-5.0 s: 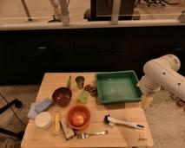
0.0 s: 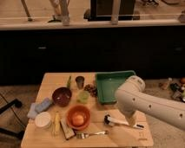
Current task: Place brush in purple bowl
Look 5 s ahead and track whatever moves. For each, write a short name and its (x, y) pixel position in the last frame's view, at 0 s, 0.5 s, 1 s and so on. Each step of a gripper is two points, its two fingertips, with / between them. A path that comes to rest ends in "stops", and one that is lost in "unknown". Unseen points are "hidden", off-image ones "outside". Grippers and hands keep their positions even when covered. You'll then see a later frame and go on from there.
robot's right gripper: (131, 125)/(115, 107) (128, 130)/(112, 112) (126, 134)/(110, 116) (126, 138)/(111, 119) (126, 140)/(111, 120) (126, 137)/(116, 116) (127, 138)/(121, 117) (126, 136)/(120, 119) (125, 133)/(121, 123) (124, 127)/(123, 125) (122, 127)/(121, 125)

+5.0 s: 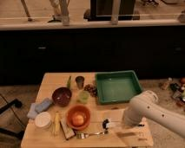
white dish brush with black bristles: (122, 125) (119, 125) (116, 125) (112, 125) (109, 125) (106, 125) (102, 125) (99, 125) (96, 125) (93, 125) (89, 126)
robot's right gripper: (122, 127)/(121, 125) (119, 126)/(118, 124) (114, 126)/(113, 124) (110, 126)/(110, 124) (107, 126)/(107, 124) (104, 127)/(104, 125) (100, 127)/(100, 125) (98, 126)/(98, 124) (95, 126)/(94, 124) (92, 127)/(91, 124) (90, 135)/(88, 119)

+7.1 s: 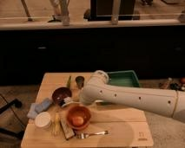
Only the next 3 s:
white dish brush with black bristles: (80, 102) (78, 99) (74, 97) (68, 96) (65, 95) (63, 94) (62, 93)
robot's right gripper: (80, 104)/(80, 103) (78, 101)/(78, 100) (74, 98)/(74, 97) (68, 98)/(68, 97) (64, 97)/(64, 96) (62, 95)/(62, 94) (62, 95)/(62, 94)

